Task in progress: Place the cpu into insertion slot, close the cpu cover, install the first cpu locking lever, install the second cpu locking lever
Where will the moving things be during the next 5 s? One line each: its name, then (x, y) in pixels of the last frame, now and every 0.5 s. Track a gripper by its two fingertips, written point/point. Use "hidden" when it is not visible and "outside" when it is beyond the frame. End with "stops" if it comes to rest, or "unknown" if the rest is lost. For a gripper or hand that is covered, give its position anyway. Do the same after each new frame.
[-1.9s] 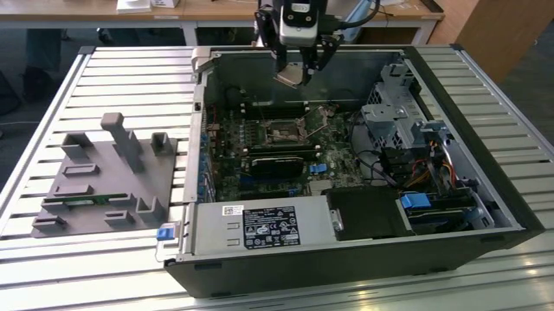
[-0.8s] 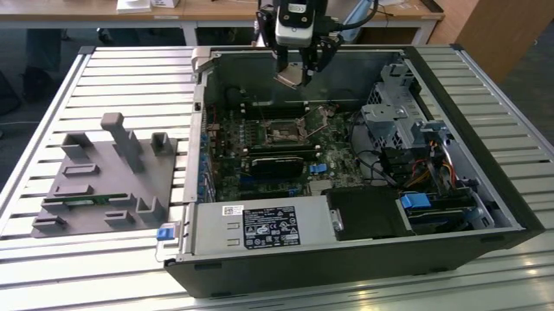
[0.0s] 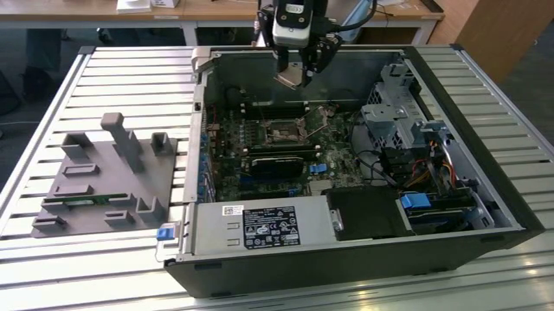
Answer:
silver CPU chip: (291, 76) (291, 78) (291, 80) (291, 83) (291, 86) (291, 89) (290, 91) (290, 92) stops
gripper: (305, 83)/(285, 71) (305, 85)/(286, 73) (304, 88)/(287, 75) (304, 91)/(288, 77) (303, 95)/(288, 80) (302, 98)/(288, 83) (301, 100)/(289, 85) (301, 102)/(290, 86) stops

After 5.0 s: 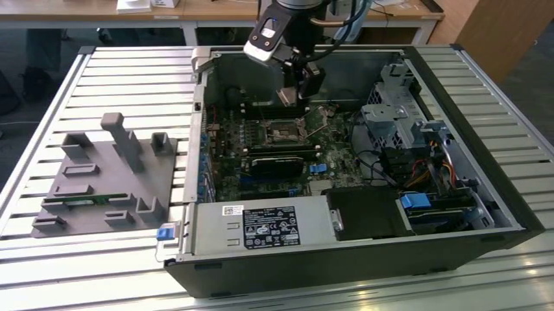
gripper: (300, 104)/(290, 89) (300, 105)/(290, 89) (300, 106)/(290, 90) (300, 107)/(290, 91) (300, 108)/(290, 92) (299, 110)/(291, 93) (298, 112)/(292, 96) stops

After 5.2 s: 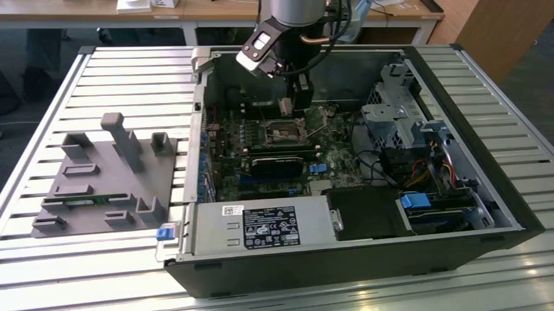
silver CPU chip: (288, 105) (288, 106) (288, 108) (288, 109) (288, 111) (288, 113) (287, 115) (287, 117) stops
gripper: (297, 116)/(292, 100) (297, 116)/(292, 100) (297, 118)/(292, 101) (296, 119)/(292, 102) (296, 121)/(292, 104) (296, 123)/(292, 107) (295, 125)/(291, 109) (295, 127)/(291, 111) stops

